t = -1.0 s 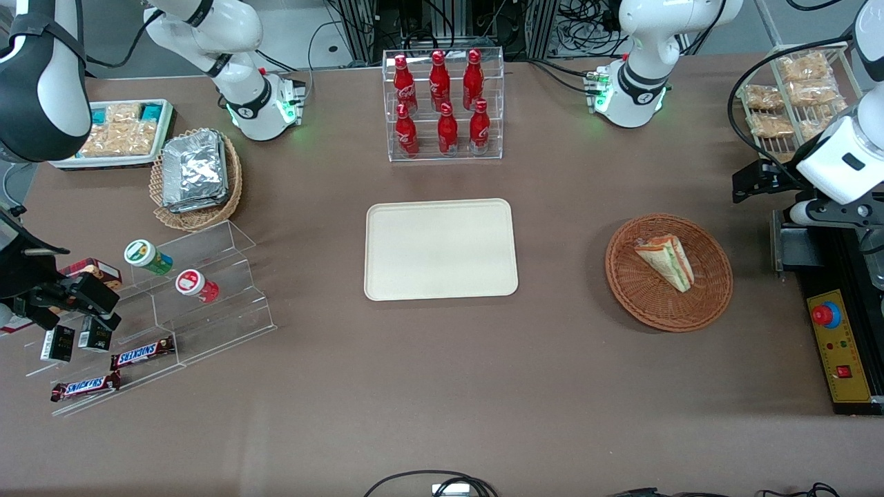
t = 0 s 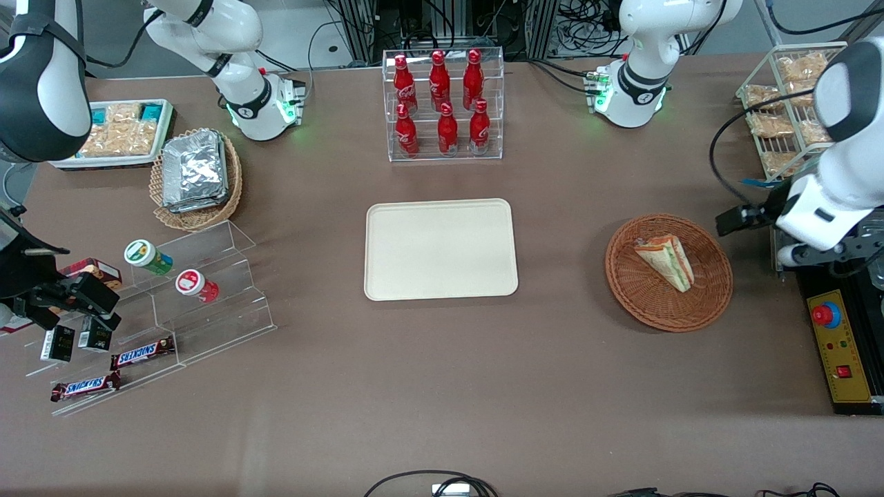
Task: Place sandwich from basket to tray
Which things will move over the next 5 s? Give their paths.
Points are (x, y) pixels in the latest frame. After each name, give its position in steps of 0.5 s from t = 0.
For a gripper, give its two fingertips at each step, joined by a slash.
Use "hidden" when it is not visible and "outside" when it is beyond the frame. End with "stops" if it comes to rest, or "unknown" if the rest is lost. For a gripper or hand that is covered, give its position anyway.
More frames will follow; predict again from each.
wrapped triangular sandwich: (667, 261) (667, 261) (667, 261) (667, 261) (667, 261) (667, 261) (668, 264) (668, 267) (633, 263) (566, 252) (509, 245)
gripper: (722, 231)/(772, 223) (687, 256)/(725, 240) (674, 261)/(705, 239) (662, 260)/(689, 238) (654, 263)/(679, 241) (659, 259)/(668, 250) (671, 255)/(677, 250) (685, 252)/(691, 248) (623, 245)/(631, 244) (556, 228)/(563, 228) (509, 218)/(516, 219)

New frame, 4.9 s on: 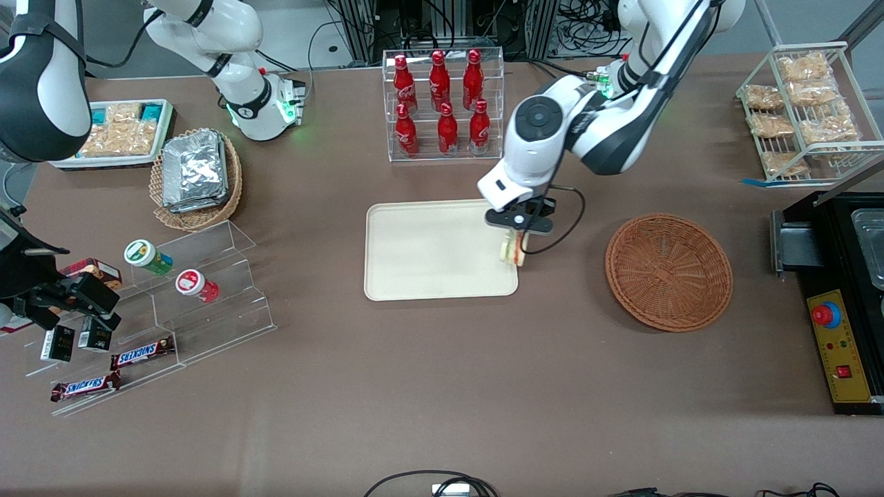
wrapped triangular sandwich: (512, 244) (497, 246) (481, 240) (482, 237) (484, 233) hidden (485, 231) stops
gripper: (515, 219)/(522, 220) (492, 222)/(499, 222) (480, 218)/(486, 218) (481, 219)/(488, 220) (470, 221)/(499, 220) (466, 237)/(504, 232) (501, 270)/(542, 257) (555, 279)/(596, 258) (623, 281)/(669, 261) (703, 242)/(757, 231) (730, 203)/(787, 205)

